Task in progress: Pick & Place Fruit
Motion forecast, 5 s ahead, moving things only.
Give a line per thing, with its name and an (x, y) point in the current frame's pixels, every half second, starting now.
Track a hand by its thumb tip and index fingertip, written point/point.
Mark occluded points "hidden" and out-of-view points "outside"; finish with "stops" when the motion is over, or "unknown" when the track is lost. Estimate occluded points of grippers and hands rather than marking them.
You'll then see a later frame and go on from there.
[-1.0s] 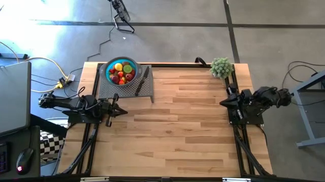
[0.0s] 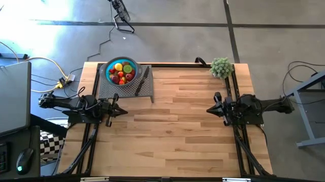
human hand: outside outside outside outside outside outside outside (3, 169)/(13, 155) (10, 163)/(21, 150) stops

